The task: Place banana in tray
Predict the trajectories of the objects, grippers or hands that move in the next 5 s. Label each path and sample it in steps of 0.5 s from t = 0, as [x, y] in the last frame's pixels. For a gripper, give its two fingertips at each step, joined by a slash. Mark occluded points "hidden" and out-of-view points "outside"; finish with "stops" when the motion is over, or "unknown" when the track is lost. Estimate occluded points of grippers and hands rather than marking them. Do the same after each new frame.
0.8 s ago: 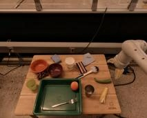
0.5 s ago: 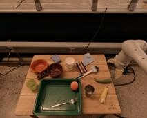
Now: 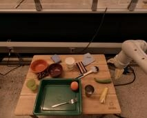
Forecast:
robot's right gripper: [114, 79]/[106, 65] [114, 79]/[106, 65] [114, 79]/[106, 65] [115, 80]/[107, 66] [117, 92]/[107, 77] [115, 98]/[104, 84] [113, 101]/[101, 87] [111, 102]/[100, 90] [108, 99]/[103, 93] [107, 94]/[106, 93] [106, 93]/[105, 92]

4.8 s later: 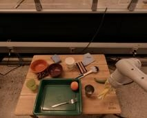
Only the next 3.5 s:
yellow toy banana: [104, 93] [100, 95] [96, 98] [90, 99] [73, 99] [63, 98] [58, 97] [55, 95]
robot's right gripper: [106, 92]/[105, 91] [106, 94]/[105, 93] [105, 94]/[104, 93] [93, 96]/[92, 95] [74, 95]/[73, 95] [64, 95]/[58, 92] [63, 94]/[47, 86] [60, 96]/[45, 89]

